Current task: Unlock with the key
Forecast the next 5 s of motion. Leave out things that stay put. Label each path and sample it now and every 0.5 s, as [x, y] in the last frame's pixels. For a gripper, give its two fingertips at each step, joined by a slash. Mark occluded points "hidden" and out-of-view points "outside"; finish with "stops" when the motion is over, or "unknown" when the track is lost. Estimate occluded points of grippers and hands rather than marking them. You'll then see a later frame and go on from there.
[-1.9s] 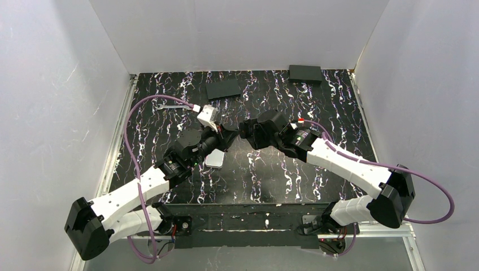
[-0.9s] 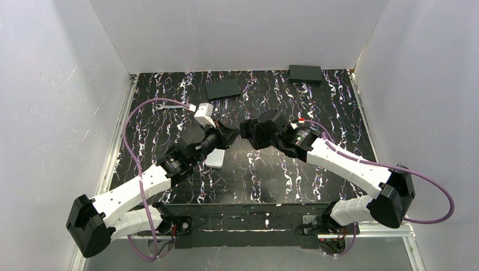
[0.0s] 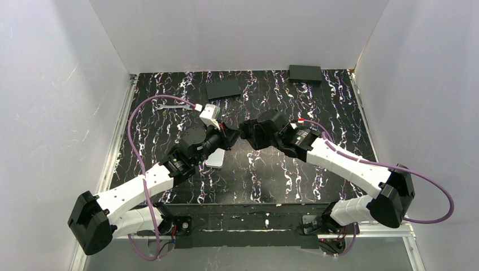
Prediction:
black padlock: [246, 130] [246, 130] [248, 127] [245, 129] [243, 131] [242, 130] [238, 129] [235, 129] stops
small key with black head: [238, 133] [238, 133] [240, 130] [238, 132] [235, 134] [234, 133] [230, 133] [228, 133] hidden hidden hidden
robot's left gripper: [240, 130]/[240, 130] [240, 130]/[240, 130] [242, 126]/[242, 126] [234, 128]/[240, 130] [236, 132]/[236, 132] [236, 130]/[236, 130] [232, 131]/[232, 131] [230, 132]/[230, 132] [220, 127]/[230, 143] [205, 125]/[224, 142] [215, 128]/[233, 137]
robot's right gripper: [245, 122]/[247, 137] [245, 122]/[247, 137] [247, 119]/[249, 134] [244, 121]/[247, 136] [241, 123]/[245, 137] [241, 120]/[246, 134] [235, 120]/[242, 134] [232, 121]/[239, 135] [232, 122]/[239, 135] [233, 121]/[241, 134] [233, 118]/[241, 130]

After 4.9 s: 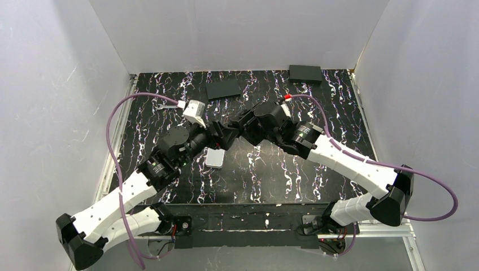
black padlock: [233, 130] [233, 129] [231, 127] [223, 127] [226, 138] [229, 144] [231, 147] [231, 149] stops
robot's left gripper: [222, 124]/[237, 129] [234, 122]/[238, 124] [228, 126]/[232, 128] [219, 132]/[223, 133] [221, 142]/[225, 142] [227, 146]/[230, 146] [227, 148]/[230, 147] [226, 151]/[229, 152] [226, 151]/[228, 154] [225, 150]/[226, 156] [224, 146]/[225, 152]
robot's right gripper: [233, 119]/[241, 131] [230, 117]/[238, 129] [235, 110]/[248, 124] [241, 125]/[260, 112] [250, 162]/[258, 137] [236, 162]/[239, 138] [235, 149]/[237, 139] [234, 146]/[235, 143] [235, 151]/[235, 148] [234, 159]/[233, 152] [235, 167]/[230, 147]

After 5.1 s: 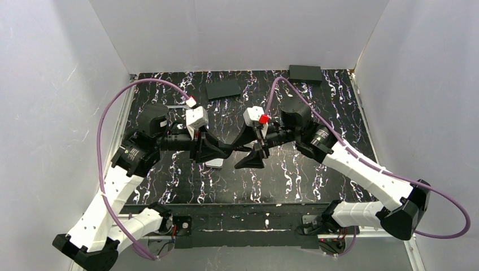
black padlock: [232, 150] [228, 150] [228, 150] [230, 154] [242, 141] [241, 132] [238, 130] stops
small key with black head: hidden hidden hidden [219, 150] [234, 133] [237, 123] [233, 121] stops
robot's left gripper: [224, 146]/[225, 152] [225, 145]/[226, 151] [225, 146]/[226, 152] [209, 132]/[220, 154] [184, 154]/[203, 165] [174, 158]/[195, 164] stops
robot's right gripper: [234, 167]/[230, 148] [227, 155]/[225, 146] [226, 154]/[225, 147] [231, 156]/[232, 151] [249, 133]/[254, 133] [242, 126]/[246, 128] [232, 125]/[235, 127] [229, 122]/[241, 128] [241, 85]/[260, 87] [279, 105]/[299, 110] [286, 119]/[304, 127]

